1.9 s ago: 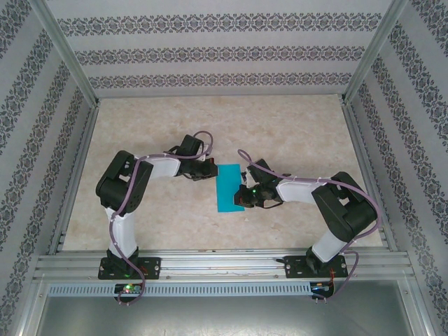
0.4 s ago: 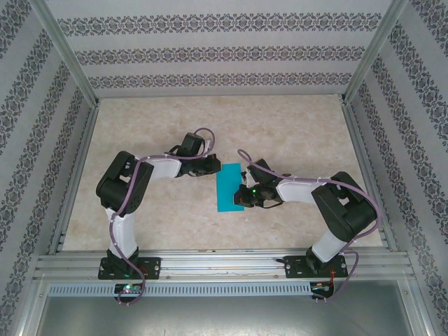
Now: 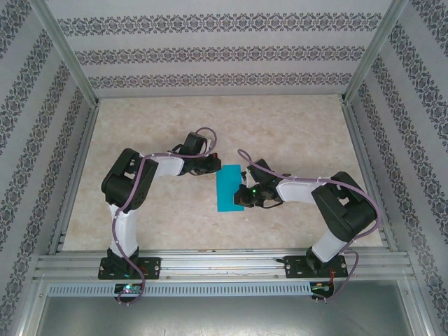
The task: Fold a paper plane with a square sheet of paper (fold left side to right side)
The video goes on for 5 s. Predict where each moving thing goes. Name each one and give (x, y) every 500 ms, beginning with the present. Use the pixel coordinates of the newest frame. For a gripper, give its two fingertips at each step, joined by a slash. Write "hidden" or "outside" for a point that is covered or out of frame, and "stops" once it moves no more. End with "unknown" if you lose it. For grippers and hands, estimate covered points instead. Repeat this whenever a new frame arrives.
robot's left gripper: (220, 167)/(221, 167) (220, 164)/(220, 163) (218, 163)/(218, 163) (221, 183)/(222, 183) (220, 186)/(220, 186) stops
robot's right gripper: (235, 204)/(236, 204) (235, 203)/(236, 203) (235, 203)/(235, 203) (235, 203)/(235, 203) (235, 201)/(238, 202) (244, 202)/(250, 205) (242, 204)/(248, 206) (243, 204)/(248, 206) (238, 207)/(242, 208) (237, 199)/(242, 201) (235, 189)/(239, 191)

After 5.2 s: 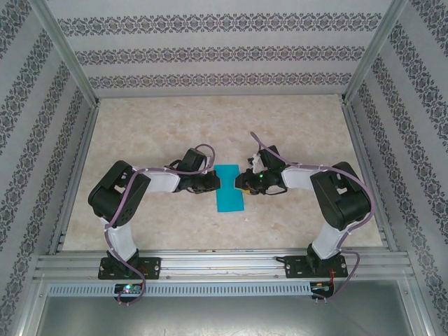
robot's left gripper: (220, 187)/(220, 186) (220, 187)/(220, 186) (214, 179)/(221, 179) (226, 199)/(237, 209) (234, 200)/(245, 215) (234, 199)/(240, 208) (238, 204)/(239, 205) (232, 202)/(233, 202) (230, 202)/(231, 202) (230, 202)/(230, 202) (224, 200)/(225, 200)
robot's right gripper: (235, 187)/(239, 189) (237, 185)/(239, 186) (238, 185)/(239, 185) (239, 185)/(239, 186) (239, 185)/(239, 185) (239, 185)/(239, 185) (238, 185)/(240, 186) (249, 176)/(253, 179) (242, 204)/(243, 204) (240, 213)/(240, 214) (239, 213)/(240, 213)

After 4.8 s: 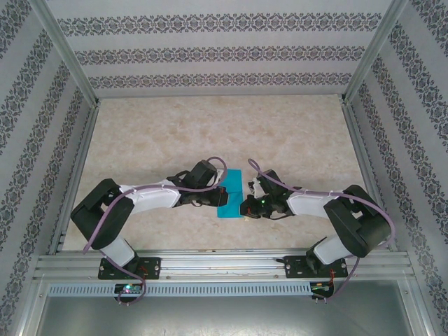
robot's right gripper: (240, 213)/(240, 214) (239, 213)/(239, 213) (239, 213)/(239, 213) (239, 213)/(239, 213) (239, 213)/(239, 213) (239, 213)/(239, 213) (239, 213)/(239, 213) (235, 203)/(236, 203) (225, 197)/(225, 197) (227, 200)/(227, 200) (228, 202)/(228, 202)

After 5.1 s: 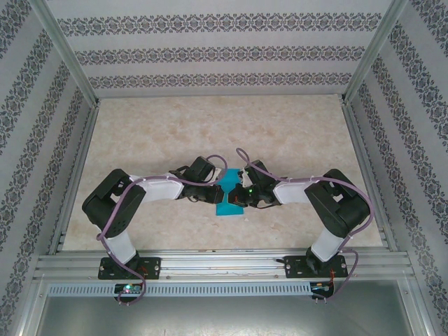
robot's left gripper: (219, 197)/(222, 198) (218, 189)/(220, 189) (221, 207)/(222, 207) (221, 210)/(222, 210) stops
robot's right gripper: (228, 202)/(228, 202) (228, 202)/(228, 202) (228, 202)/(228, 202) (228, 202)/(228, 202) (228, 202)/(228, 202) (228, 202)/(228, 202) (224, 207)/(225, 207) (225, 206)/(225, 206) (232, 197)/(232, 197) (239, 190)/(239, 190) (241, 181)/(241, 181)

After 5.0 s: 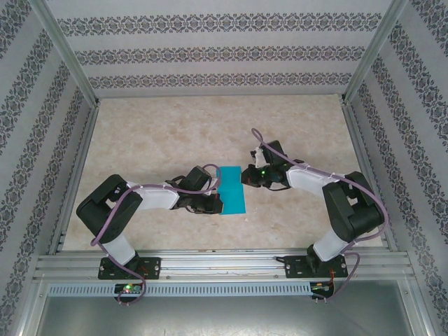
robot's left gripper: (222, 211)/(222, 211) (221, 211)/(221, 211) (227, 203)/(227, 203) (228, 206)/(228, 206) (222, 212)/(222, 212) (219, 215)/(219, 215) (212, 207)/(219, 207) (218, 195)/(225, 195) (222, 193)/(222, 193) (218, 191)/(219, 191) (218, 191)/(219, 190)
robot's right gripper: (241, 181)/(241, 181) (236, 192)/(236, 192) (236, 192)/(236, 192) (236, 192)/(236, 192) (237, 192)/(237, 192) (237, 192)/(237, 192) (234, 182)/(241, 184) (242, 186)/(259, 191) (244, 191)/(255, 195) (232, 192)/(241, 194) (227, 191)/(231, 192)

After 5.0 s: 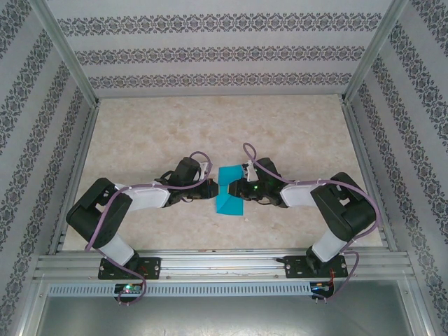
blue folded paper: (230, 190) (237, 167) (239, 152) (235, 148) (231, 144) (229, 144) (220, 153) (209, 169) (204, 185) (209, 193) (215, 195)
robot's left gripper: (218, 191)/(219, 190) (205, 172)/(216, 172) (194, 163)/(205, 164) (214, 158)/(218, 161) (221, 159)/(222, 161) (222, 159)/(222, 159) (214, 163)/(214, 163) (201, 188)/(202, 188) (199, 198)/(199, 198) (208, 203)/(209, 203) (225, 198)/(237, 199)
robot's right gripper: (227, 191)/(231, 192) (232, 178)/(233, 178) (246, 152)/(246, 152) (237, 151)/(237, 151) (230, 152)/(230, 151) (230, 152)/(230, 151) (251, 154)/(259, 152) (272, 167)/(293, 170) (280, 167)/(304, 172) (282, 169)/(305, 175) (280, 174)/(301, 181)

